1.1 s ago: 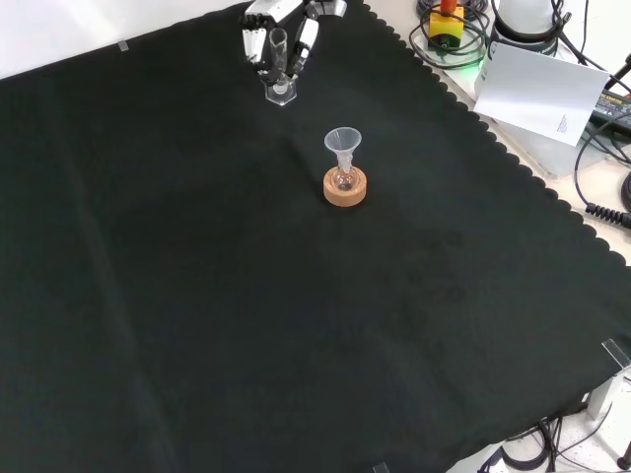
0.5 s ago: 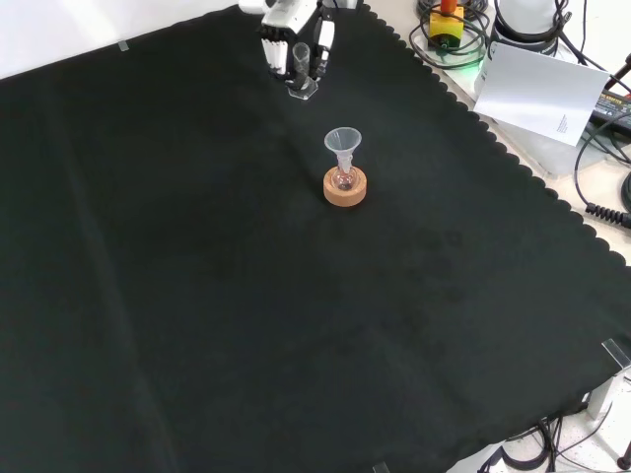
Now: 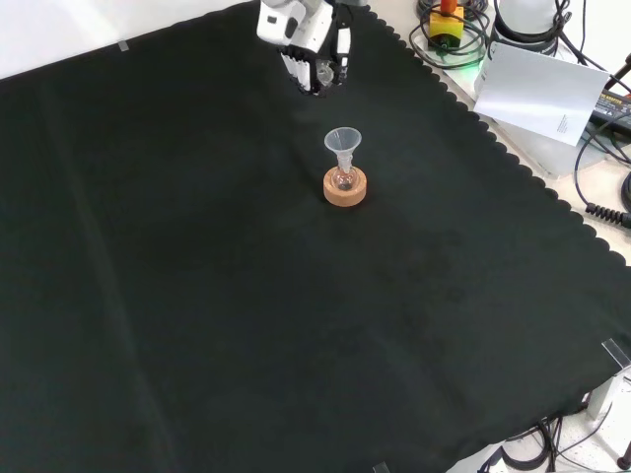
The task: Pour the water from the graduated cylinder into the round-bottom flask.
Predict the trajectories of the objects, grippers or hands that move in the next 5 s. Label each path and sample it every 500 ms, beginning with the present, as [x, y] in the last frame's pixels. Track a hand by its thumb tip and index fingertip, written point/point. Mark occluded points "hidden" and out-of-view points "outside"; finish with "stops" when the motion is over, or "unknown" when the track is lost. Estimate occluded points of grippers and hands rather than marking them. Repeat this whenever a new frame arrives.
clear graduated cylinder: [321, 73] [330, 81] [331, 90] [334, 96] [337, 98] [339, 99] [341, 97] stops
white robot hand: [337, 79]/[317, 90] [348, 85]/[324, 102] [348, 92]/[325, 110] [350, 96]/[328, 115] [351, 98]/[330, 118] [353, 97]/[332, 117] [355, 94]/[333, 114] [356, 92]/[333, 113] [353, 91]/[331, 112] stops

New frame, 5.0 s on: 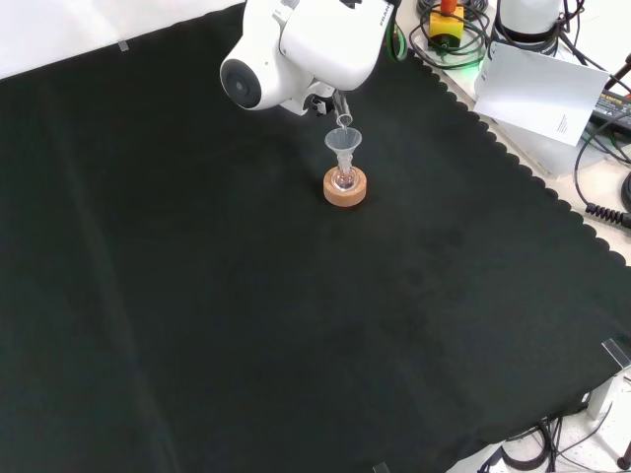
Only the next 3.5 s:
clear graduated cylinder: [338, 94] [338, 94] [340, 97] [341, 97] [343, 98] [340, 94] [329, 85] [317, 75]
white robot hand: [350, 88]/[328, 109] [350, 88]/[328, 108] [351, 90]/[330, 110] [352, 90]/[330, 110] [354, 90]/[332, 110] [352, 87]/[331, 108] [343, 82]/[322, 102] [333, 77]/[311, 96]

